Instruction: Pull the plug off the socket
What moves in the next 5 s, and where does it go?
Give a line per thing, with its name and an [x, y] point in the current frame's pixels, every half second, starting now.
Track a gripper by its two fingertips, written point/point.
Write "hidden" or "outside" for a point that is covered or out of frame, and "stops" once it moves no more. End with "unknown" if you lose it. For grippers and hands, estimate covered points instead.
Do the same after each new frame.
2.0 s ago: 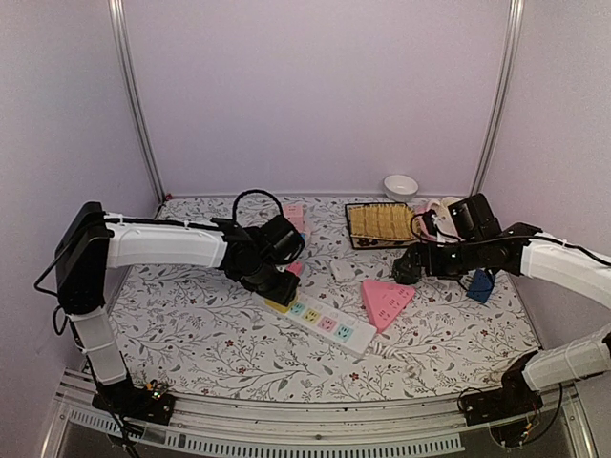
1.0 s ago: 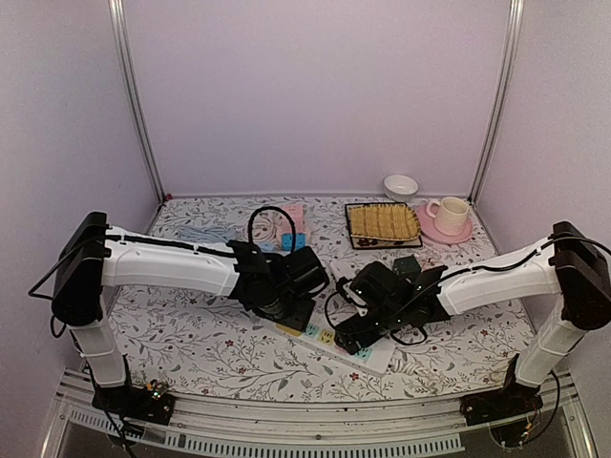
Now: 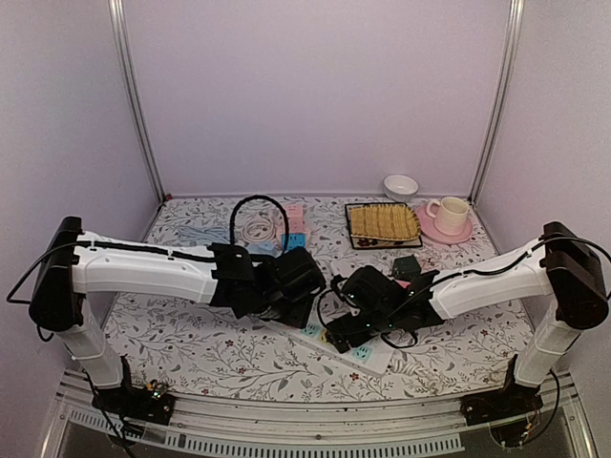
yellow cube adapter: hidden [239, 301] [214, 307] [208, 309] [201, 310] [194, 312] [187, 313] stops
robot's left gripper: [280, 302]/[307, 309] [221, 296]/[246, 293] [203, 309]/[223, 299] [190, 317]/[219, 303] [178, 310]/[208, 295] [171, 311]/[197, 297] [167, 313]/[191, 300] [202, 270]/[231, 263] [246, 245]/[273, 248] [256, 243]/[276, 249] [263, 247]/[276, 251]
robot's right gripper: [331, 340]/[362, 322] [343, 338]/[375, 319] [341, 293]/[376, 277] [347, 285]/[382, 270] [350, 282]/[385, 267] [350, 282]/[385, 268] [350, 285]/[384, 271] [351, 284]/[385, 271] [356, 277]/[391, 265] stops

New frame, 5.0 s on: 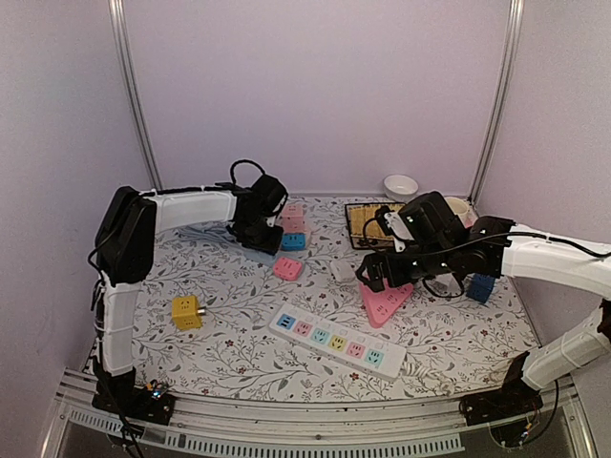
flat pink adapter: [287, 268] [294, 289] [308, 309] [320, 320] [327, 323] [329, 326] [327, 327] [325, 329] [321, 330] [315, 328] [313, 327]
grey-blue power strip: [273, 260] [278, 280] [290, 300] [300, 311] [305, 314] [308, 316] [306, 317] [304, 318] [300, 318] [295, 317] [293, 316]
robot's left gripper: [263, 247]/[276, 250] [264, 267]/[278, 270] [276, 288]/[292, 291] [290, 303]/[307, 305] [296, 305]/[313, 306] [295, 303]/[312, 305] [291, 300]/[308, 301] [294, 302]/[311, 307] [291, 305]/[308, 309] [278, 304]/[294, 306] [302, 290]/[320, 295]
robot's right gripper: [359, 274]/[394, 263] [349, 285]/[382, 274] [326, 299]/[356, 288] [330, 313]/[359, 304] [328, 319]/[358, 310] [325, 318]/[354, 311] [323, 317]/[352, 311] [321, 320]/[349, 314] [318, 321]/[346, 315] stops

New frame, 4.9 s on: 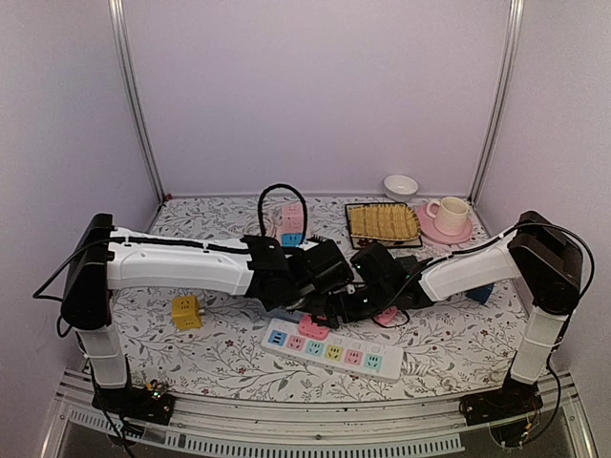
flat pink adapter: [313, 327] [314, 327] [320, 327] [322, 327] [322, 327] [321, 326] [321, 326] [330, 302] [327, 295] stops
grey-blue power strip: [293, 316] [294, 316] [299, 315] [300, 315] [300, 315] [300, 315] [300, 314] [305, 297] [302, 292] stops
robot's left gripper: [300, 291]/[318, 296] [273, 294]/[291, 296] [231, 319]/[247, 316] [226, 329]/[248, 325] [226, 322]/[251, 317] [245, 305]/[270, 299] [254, 301]/[280, 297] [241, 282]/[265, 282] [250, 279]/[272, 282] [258, 282]/[279, 286] [259, 288]/[282, 292]
robot's right gripper: [316, 321]/[344, 315] [317, 320]/[344, 314] [327, 319]/[357, 311] [334, 315]/[364, 306] [338, 316]/[369, 306] [327, 336]/[356, 318] [323, 341]/[353, 323] [323, 307]/[358, 300] [304, 292]/[341, 290] [307, 292]/[342, 290] [311, 291]/[337, 289]

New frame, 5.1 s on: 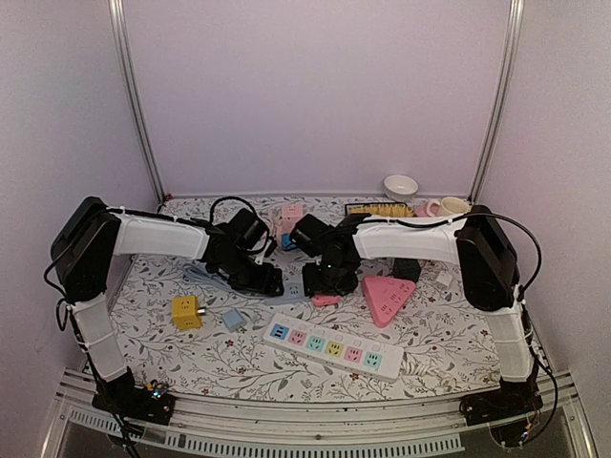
flat pink adapter: [326, 296] [326, 296] [325, 295] [325, 294] [325, 296] [325, 294] [325, 296] [320, 291] [322, 294] [348, 315] [360, 321]
robot's right gripper: [311, 291]/[336, 289] [310, 292]/[335, 289] [308, 291]/[333, 289] [309, 289]/[333, 288] [309, 292]/[333, 290] [308, 291]/[333, 287] [309, 293]/[333, 293] [295, 282]/[321, 279] [309, 288]/[335, 287] [336, 311]/[361, 310] [345, 314]/[376, 312]

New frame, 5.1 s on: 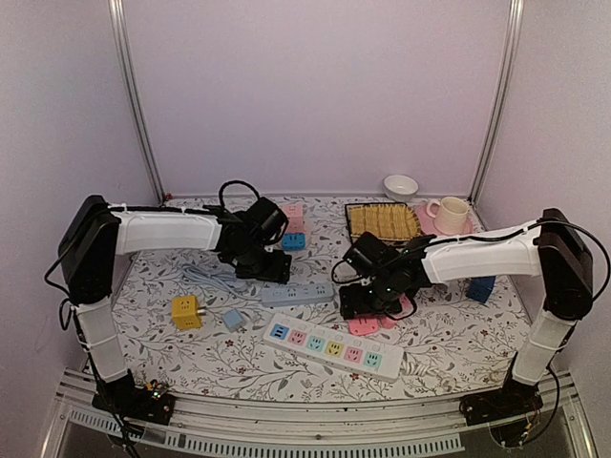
grey-blue power strip: [297, 295] [297, 295] [297, 295] [297, 295] [297, 295] [296, 297] [292, 309] [288, 317] [285, 322] stops
bright blue adapter: [293, 241] [293, 241] hidden [293, 241] [288, 245] [282, 267] [270, 289] hidden hidden hidden [264, 300]
round pink socket: [293, 233] [293, 233] hidden [293, 233] [291, 237] [289, 260] [280, 284] [280, 294] stops
pink cube adapter: [292, 217] [292, 217] [292, 217] [292, 217] [293, 221] [292, 242] [285, 263] [284, 273] [284, 278] stops
robot's left gripper: [261, 276]/[289, 279] [270, 247]/[302, 246] [273, 240]/[304, 238] [278, 239]/[307, 238] [281, 242]/[303, 241] [275, 266]/[299, 268] [261, 282]/[285, 288] [261, 295]/[283, 301] [260, 298]/[282, 305] [258, 294]/[279, 300] [259, 294]/[279, 296]
robot's right gripper: [343, 311]/[375, 308] [348, 284]/[380, 278] [358, 274]/[391, 269] [365, 267]/[398, 262] [369, 274]/[401, 268] [369, 283]/[401, 278] [336, 275]/[366, 272] [287, 250]/[316, 254] [274, 267]/[304, 271] [277, 270]/[306, 275] [276, 271]/[306, 276]

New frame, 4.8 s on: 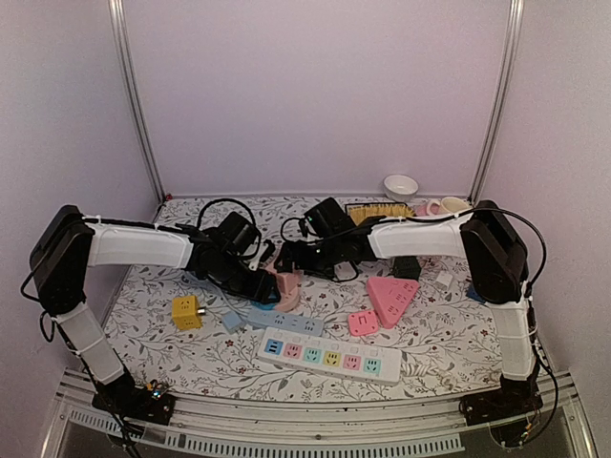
bright blue adapter: [264, 300] [264, 300] hidden hidden [220, 245] [219, 253] [219, 256] [219, 257] [219, 257] hidden hidden
round pink socket: [280, 298] [280, 299] [279, 301] [280, 301] [285, 301] [288, 302] [288, 301] [288, 301] [288, 300] [286, 300] [292, 296]
pink cube adapter: [284, 279] [284, 280] [285, 282] [285, 282] [290, 283] [293, 283] [293, 284] [293, 284] [293, 284] [293, 283] [299, 277]
robot's left gripper: [258, 293]/[278, 297] [258, 295]/[278, 297] [256, 282]/[277, 288] [229, 254]/[252, 255] [212, 245]/[232, 241] [209, 253]/[231, 250] [206, 256]/[232, 253] [201, 239]/[227, 234] [196, 251]/[223, 245] [206, 266]/[232, 262] [227, 279]/[253, 278]
robot's right gripper: [277, 270]/[306, 275] [278, 272]/[307, 277] [277, 275]/[307, 279] [278, 274]/[309, 277] [284, 274]/[316, 273] [286, 274]/[319, 272] [287, 273]/[320, 270] [273, 271]/[306, 265] [278, 282]/[305, 265] [281, 289]/[299, 276] [290, 281]/[310, 270]

